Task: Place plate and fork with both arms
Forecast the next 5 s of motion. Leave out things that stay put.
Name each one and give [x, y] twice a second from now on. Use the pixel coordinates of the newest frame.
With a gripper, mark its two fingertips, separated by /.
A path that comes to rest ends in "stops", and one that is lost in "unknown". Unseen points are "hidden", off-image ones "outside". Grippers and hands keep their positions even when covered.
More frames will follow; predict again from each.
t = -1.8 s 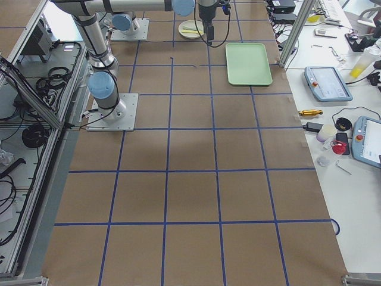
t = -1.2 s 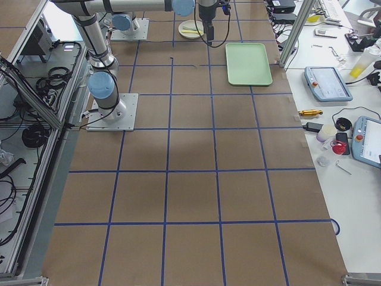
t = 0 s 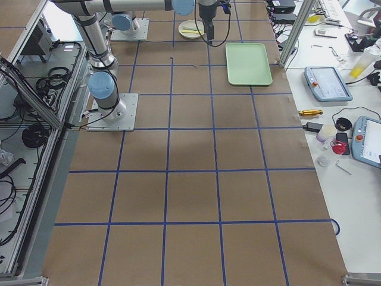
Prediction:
robot's left gripper: outside outside outside outside outside outside [196, 6]/[197, 12] [193, 15]/[193, 20] [191, 19]/[191, 22] [192, 21]/[192, 22] [197, 19]/[197, 19]

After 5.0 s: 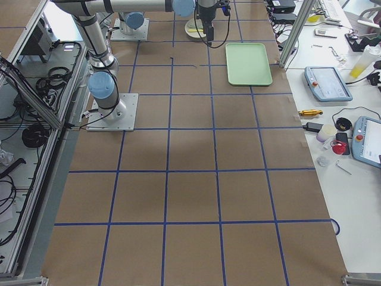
cream round plate: [198, 28] [209, 26] [223, 31] [239, 40] [248, 48] [249, 53] [250, 59] stops
yellow plastic fork: [198, 30] [208, 29] [222, 34] [238, 44] [247, 51] [248, 56] [248, 61] stops
robot's left gripper: [197, 19]/[197, 19] [205, 18]/[205, 19] [222, 20]/[222, 20] [238, 31]/[238, 31] [246, 42]/[246, 42] [246, 49]/[246, 49] [246, 50]/[247, 51] [245, 42]/[247, 46] [230, 20]/[232, 26] [215, 1]/[217, 8] outside

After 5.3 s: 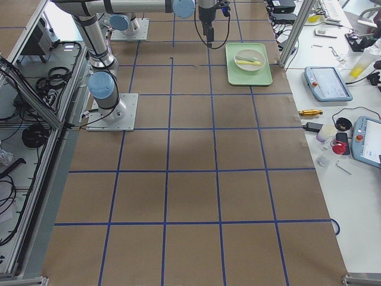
robot's right gripper: [206, 36]/[209, 47] [216, 37]/[219, 48] [236, 43]/[237, 54] [245, 52]/[245, 62] [244, 56]/[244, 64] [243, 58]/[243, 66] [243, 60]/[243, 67] [242, 61]/[242, 66] [242, 62]/[242, 65] [244, 59]/[245, 62] [247, 68]/[247, 70]

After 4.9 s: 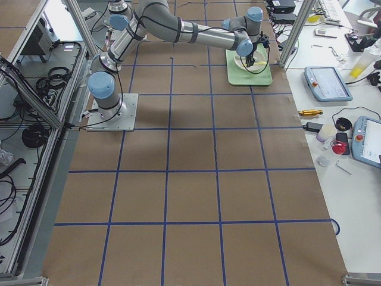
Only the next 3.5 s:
yellow plastic fork: [253, 64] [251, 72] [248, 77] stops
robot's right gripper: [247, 65]/[248, 68] [243, 75]/[244, 78] [242, 76]/[243, 80] [240, 71]/[243, 81] [235, 59]/[238, 70] [218, 43]/[220, 55] [202, 37]/[202, 49] [201, 35]/[202, 47]

